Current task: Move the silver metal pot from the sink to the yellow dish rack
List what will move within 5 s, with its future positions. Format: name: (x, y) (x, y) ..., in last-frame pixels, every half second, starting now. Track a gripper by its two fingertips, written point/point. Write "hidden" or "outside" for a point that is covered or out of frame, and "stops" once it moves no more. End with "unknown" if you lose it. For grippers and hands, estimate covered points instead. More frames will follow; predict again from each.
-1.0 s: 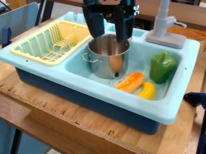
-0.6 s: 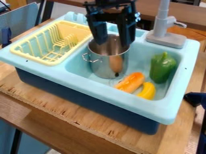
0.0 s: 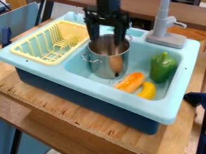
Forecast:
silver metal pot: (108, 56) (108, 56) (108, 56) (107, 58) (92, 44) (73, 32) (56, 36) (43, 41) (45, 46) (47, 46) (47, 46)
black robot gripper: (95, 41)/(117, 45) (120, 50)/(141, 54) (122, 53)/(137, 57) (122, 55)/(129, 58) (104, 36)/(109, 39) (83, 18)/(87, 20) (65, 25)/(70, 27) (53, 32)/(58, 34) (59, 42)/(66, 43) outside (43, 3)/(71, 5)

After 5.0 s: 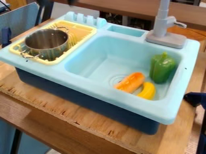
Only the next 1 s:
black robot gripper: (43, 3)/(71, 5) (68, 24)/(93, 27) (75, 28)/(98, 33)

